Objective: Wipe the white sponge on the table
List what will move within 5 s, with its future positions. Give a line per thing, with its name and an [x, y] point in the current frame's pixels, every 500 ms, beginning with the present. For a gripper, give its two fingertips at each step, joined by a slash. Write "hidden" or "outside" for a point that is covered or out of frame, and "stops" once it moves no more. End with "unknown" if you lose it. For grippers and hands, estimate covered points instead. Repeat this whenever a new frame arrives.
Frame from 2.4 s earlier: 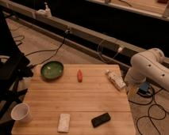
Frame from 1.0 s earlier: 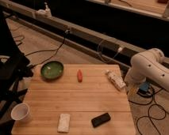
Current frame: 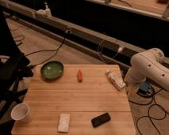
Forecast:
white sponge: [64, 123] [64, 123] [64, 123] [64, 123] [64, 123] [64, 123] [64, 123] [64, 123] [63, 123] [62, 122] [59, 119]
robot's right gripper: [131, 95]/[126, 80] [115, 98]/[107, 83] [99, 111]/[87, 97] [90, 120]/[77, 106] [87, 119]/[74, 105] [75, 120]/[62, 108] [68, 126]/[54, 116] [69, 125]/[55, 117] [69, 128]/[55, 120] [64, 123]/[60, 121] [59, 119]/[58, 119]

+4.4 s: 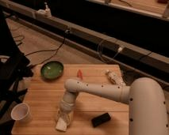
white sponge: [63, 122] [60, 120] [57, 115] [58, 112] [62, 111] [68, 111] [73, 109] [75, 106] [71, 109] [64, 115] [58, 121]
robot's right gripper: [65, 124]/[59, 121] [60, 120]/[59, 119] [57, 115]/[56, 114] [58, 111]/[57, 110] [61, 111]/[60, 110] [66, 111]/[66, 110] [74, 108]/[73, 108] [74, 105]/[73, 104] [65, 106]/[64, 106] [55, 114]/[54, 113] [60, 122]/[59, 121]

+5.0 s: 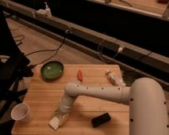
white sponge: [58, 121] [62, 118] [66, 115] [66, 116] [62, 119] [65, 121] [70, 115] [64, 114] [64, 117] [67, 120] [67, 121]
robot's right gripper: [60, 122]/[59, 121] [72, 117]/[72, 116] [70, 111]/[70, 110] [58, 112]/[57, 112] [55, 118]/[55, 117] [64, 119]/[63, 118] [70, 112]/[70, 111] [62, 112]/[62, 111] [55, 118]/[54, 117] [63, 121]/[62, 120] [71, 114]/[71, 113]

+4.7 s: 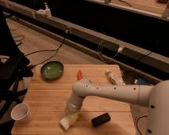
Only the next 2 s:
white sponge: [69, 121] [66, 121] [62, 121] [59, 121] [67, 120]
robot's right gripper: [68, 118]/[68, 117] [70, 113]/[70, 112] [60, 114]/[60, 113] [58, 120]/[57, 119] [66, 118]/[65, 117]

